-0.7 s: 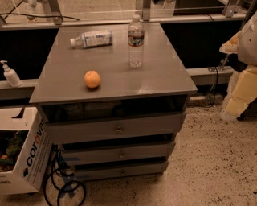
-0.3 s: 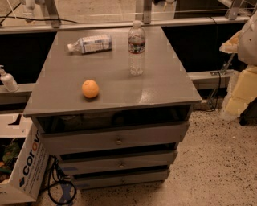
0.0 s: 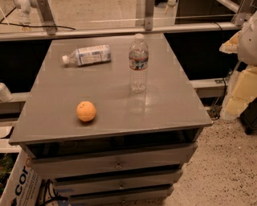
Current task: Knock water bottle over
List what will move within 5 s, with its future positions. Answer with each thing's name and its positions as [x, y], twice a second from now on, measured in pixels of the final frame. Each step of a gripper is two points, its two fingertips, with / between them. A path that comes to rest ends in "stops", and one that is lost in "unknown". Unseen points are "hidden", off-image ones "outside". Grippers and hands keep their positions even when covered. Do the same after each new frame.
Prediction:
clear water bottle with red-edged label: [139, 65] [139, 65] [139, 65] [139, 65] [139, 65] [139, 65] [139, 65] [139, 65] [135, 65] [125, 68] [103, 78]
robot gripper: [227, 117]/[220, 49] [218, 117]/[214, 52] [204, 112]/[204, 52] [186, 104]/[191, 52] [168, 97]/[179, 51] [165, 90]/[176, 48] [156, 89]/[167, 49] [145, 90]/[156, 52] [134, 90]/[145, 51] [121, 89]/[132, 49] [110, 89]/[120, 47]

